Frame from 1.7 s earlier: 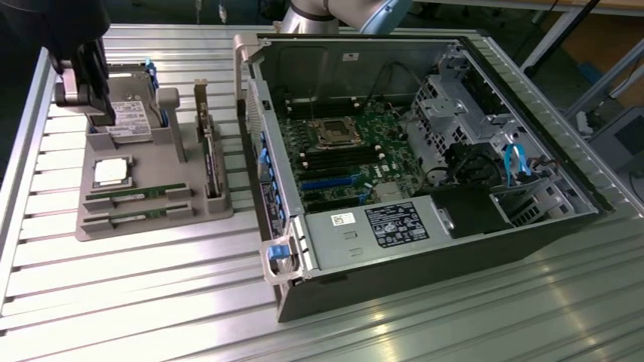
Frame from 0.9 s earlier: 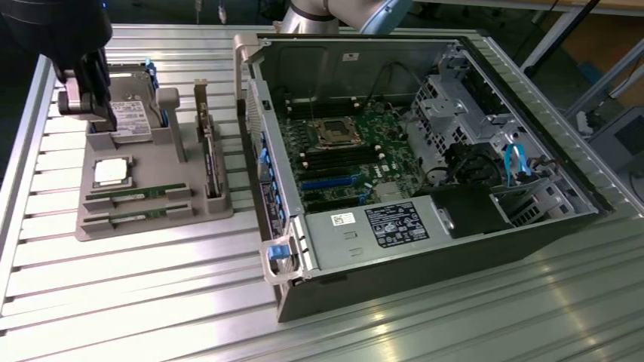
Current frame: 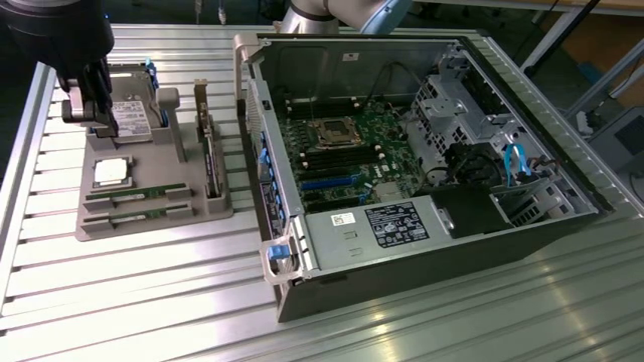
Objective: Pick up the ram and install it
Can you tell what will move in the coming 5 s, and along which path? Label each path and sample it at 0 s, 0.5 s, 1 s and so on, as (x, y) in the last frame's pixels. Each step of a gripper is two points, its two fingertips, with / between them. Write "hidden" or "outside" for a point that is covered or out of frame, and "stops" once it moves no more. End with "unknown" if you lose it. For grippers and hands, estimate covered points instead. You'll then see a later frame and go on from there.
robot gripper: (107, 137)/(110, 127) (107, 141)/(110, 130) (108, 144)/(111, 134) (108, 147)/(111, 137) (108, 150)/(111, 140) (107, 151)/(110, 141) (107, 153)/(110, 143) (107, 154)/(110, 144) (106, 157)/(109, 147) (105, 162)/(108, 152) (103, 166)/(106, 156)

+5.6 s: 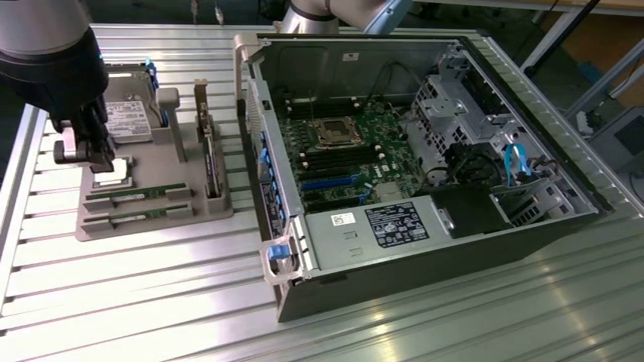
robot gripper: (102, 172)/(105, 162) (102, 174)/(105, 164) (102, 176)/(105, 166) (104, 179)/(107, 169) (107, 182)/(110, 172) (109, 185)/(112, 175) (111, 189)/(114, 179) (113, 192)/(115, 182) (115, 196)/(117, 186) (115, 198)/(117, 188) (115, 201)/(117, 191)

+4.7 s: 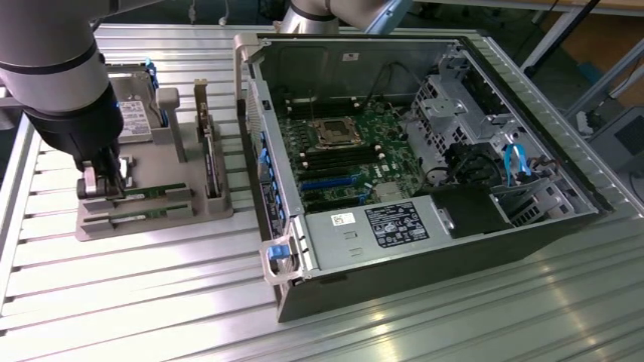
robot gripper: (115, 199)/(117, 189) (115, 202)/(117, 192) (114, 206)/(116, 196) (114, 208)/(116, 198) (115, 211)/(117, 201) (117, 213)/(119, 203) (118, 216)/(120, 206) (119, 217)/(121, 207) stops

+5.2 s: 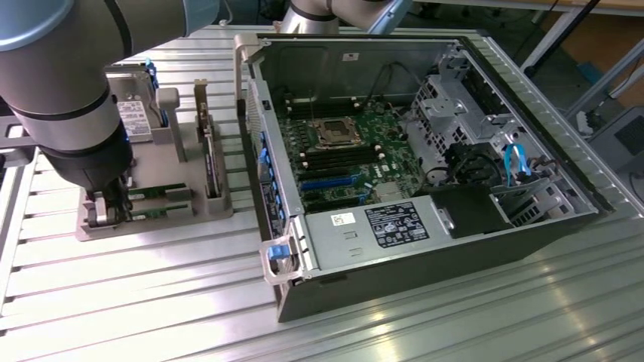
robot gripper: (122, 220)/(124, 210) (126, 220)/(127, 210) (131, 220)/(132, 210) (137, 219)/(138, 209) (139, 219)/(140, 209) (141, 219)/(142, 209) (144, 218)/(145, 208) (148, 217)/(149, 207) (151, 216)/(152, 206) stops

